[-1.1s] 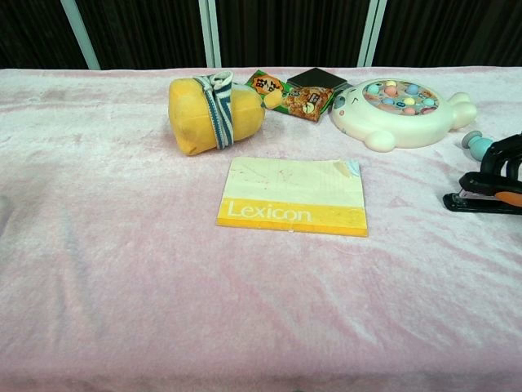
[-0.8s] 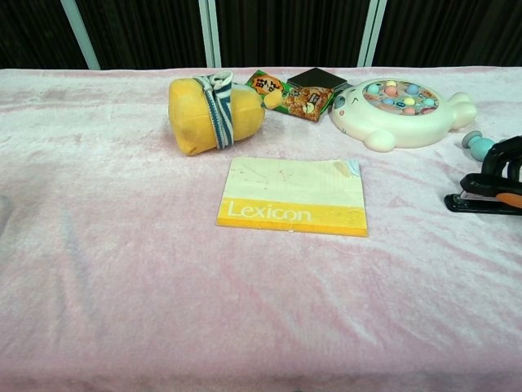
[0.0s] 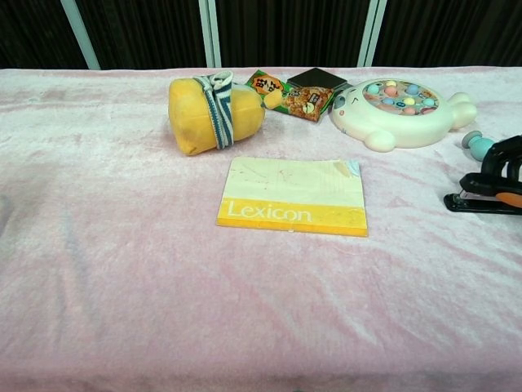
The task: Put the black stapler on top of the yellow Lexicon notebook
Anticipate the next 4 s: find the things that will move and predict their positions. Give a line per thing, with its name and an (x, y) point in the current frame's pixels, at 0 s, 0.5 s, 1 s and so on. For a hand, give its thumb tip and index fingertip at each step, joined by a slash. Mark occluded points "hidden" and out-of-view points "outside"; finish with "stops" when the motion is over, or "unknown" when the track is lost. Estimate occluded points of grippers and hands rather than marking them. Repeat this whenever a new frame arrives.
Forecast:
black stapler: (489, 194) (476, 180) (414, 155) (338, 156) (300, 168) (299, 177) stops
robot hand: (498, 197)/(487, 176) (485, 180)/(474, 161) (414, 156)/(406, 137) (335, 155)/(331, 135) (295, 168)/(292, 149) (293, 180)/(287, 158) (301, 178)/(288, 137) (346, 149)/(329, 99) outside

